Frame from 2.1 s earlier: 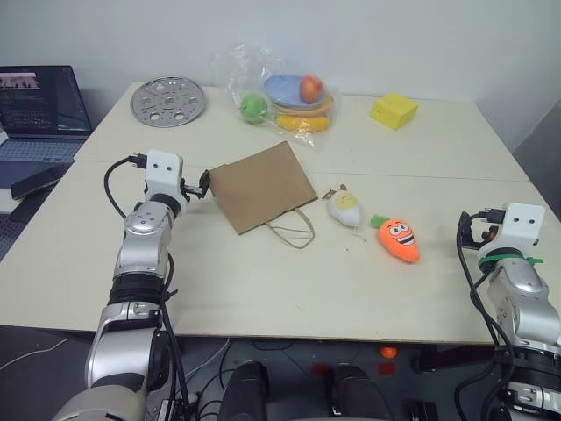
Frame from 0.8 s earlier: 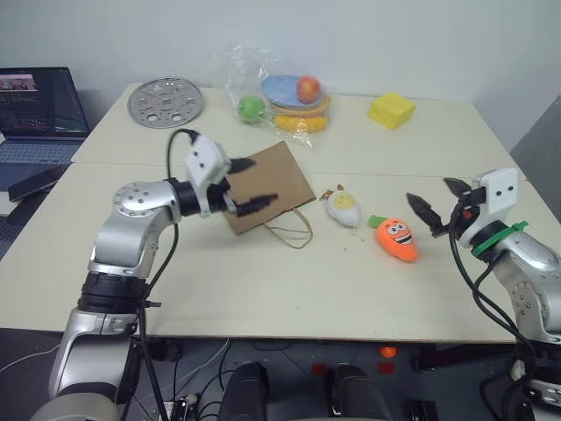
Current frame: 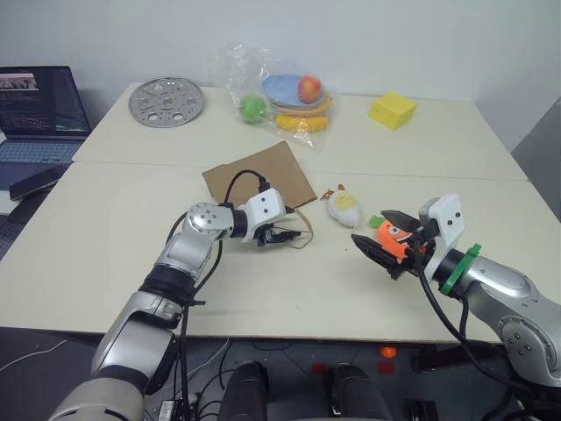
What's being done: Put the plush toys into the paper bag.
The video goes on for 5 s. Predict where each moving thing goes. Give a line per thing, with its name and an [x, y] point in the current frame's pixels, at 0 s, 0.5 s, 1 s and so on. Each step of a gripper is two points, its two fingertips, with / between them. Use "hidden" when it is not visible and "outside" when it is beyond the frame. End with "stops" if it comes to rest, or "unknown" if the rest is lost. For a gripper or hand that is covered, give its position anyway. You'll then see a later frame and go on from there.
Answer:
brown paper bag: [260, 188] [259, 189] [256, 191] [254, 196] [252, 204] [249, 185] stops
white and yellow egg plush toy: [343, 207] [342, 207] [340, 206] [338, 206] [338, 206] [337, 206] [337, 206] [337, 206] [336, 205] [337, 199] [333, 181]
left gripper: [295, 210]/[302, 233] [293, 199]/[297, 212] [291, 180]/[293, 188] [285, 161]/[286, 165] [259, 129]/[261, 134] [230, 69]/[234, 73] [250, 105]/[253, 110] [265, 135]/[267, 139] stops
right gripper: [352, 235]/[380, 212] [329, 226]/[349, 209] [300, 215]/[310, 206] [277, 212]/[279, 209] [282, 231]/[284, 228] [286, 229]/[289, 226] [285, 208]/[287, 205] [303, 203]/[312, 195] [332, 217]/[355, 201] [338, 211]/[351, 200] [341, 192]/[353, 183]

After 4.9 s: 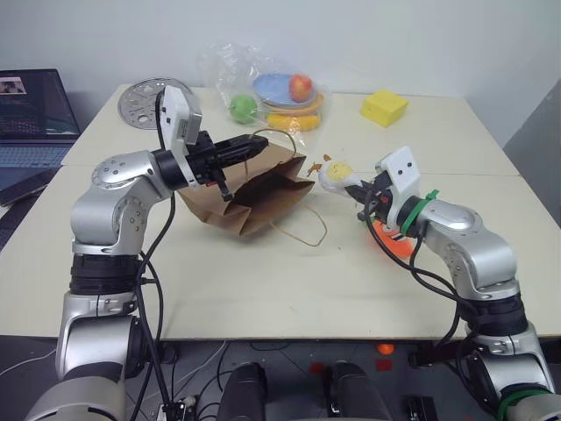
brown paper bag: [247, 189] [247, 189] [250, 191] [252, 193] [258, 193] stops
white and yellow egg plush toy: [338, 177] [312, 190] [291, 196] [270, 202] [267, 202] [267, 203] [267, 203] [268, 201] [264, 201] stops
orange carrot plush toy: [389, 237] [390, 237] [390, 237] [391, 237] [393, 237] [388, 236] [380, 231] [310, 201] [278, 194] [276, 196] [281, 193]
left gripper: [266, 138]/[268, 142] [273, 138]/[275, 143] [278, 140]/[279, 145] [283, 143]/[283, 147] [287, 146]/[288, 150] [290, 148]/[291, 153] stops
right gripper: [345, 189]/[358, 180] [315, 199]/[327, 189] [287, 200]/[298, 190] [259, 202]/[270, 191] [340, 210]/[369, 192] [379, 246]/[408, 233] [386, 239]/[392, 232] [318, 206]/[324, 198] [283, 196]/[289, 187] [281, 206]/[291, 197] [295, 218]/[319, 201]

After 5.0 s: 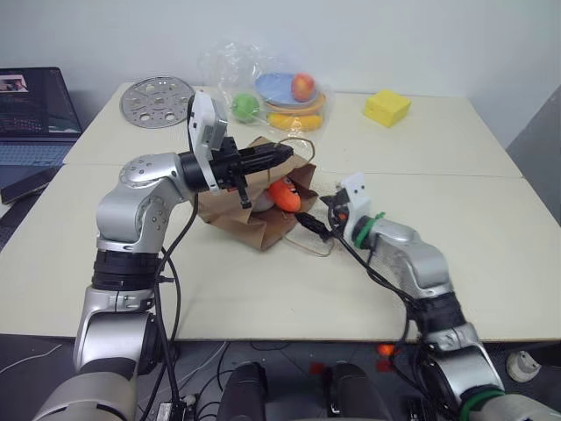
brown paper bag: [257, 193] [256, 194] [258, 194] [270, 186] [299, 187] [308, 202] [311, 204] [313, 204] [311, 204] [327, 212] [347, 221]
white and yellow egg plush toy: [261, 199] [260, 199] [261, 199] [275, 186] [291, 198] [296, 215] [297, 219] [298, 219] [297, 219] [313, 225] [332, 233]
orange carrot plush toy: [281, 193] [280, 193] [282, 194] [294, 168] [310, 173] [314, 189] [316, 195] [318, 196] [316, 196] [333, 204] [353, 214]
left gripper: [292, 148]/[294, 153] [293, 147]/[295, 152] [291, 152]/[293, 156] [313, 106]/[316, 111] [322, 96]/[325, 100] [289, 125]/[294, 133] [238, 168]/[258, 203] [251, 176]/[276, 207] [266, 196]/[290, 218] [285, 202]/[299, 218] [303, 204]/[313, 221]
right gripper: [295, 215]/[319, 198] [296, 267]/[316, 239] [311, 252]/[315, 247] [328, 182]/[330, 179] [320, 157]/[322, 153] [296, 178]/[309, 156] [303, 168]/[328, 111] [371, 186]/[395, 151] [343, 231]/[367, 196] [364, 226]/[390, 189] [393, 224]/[421, 186]

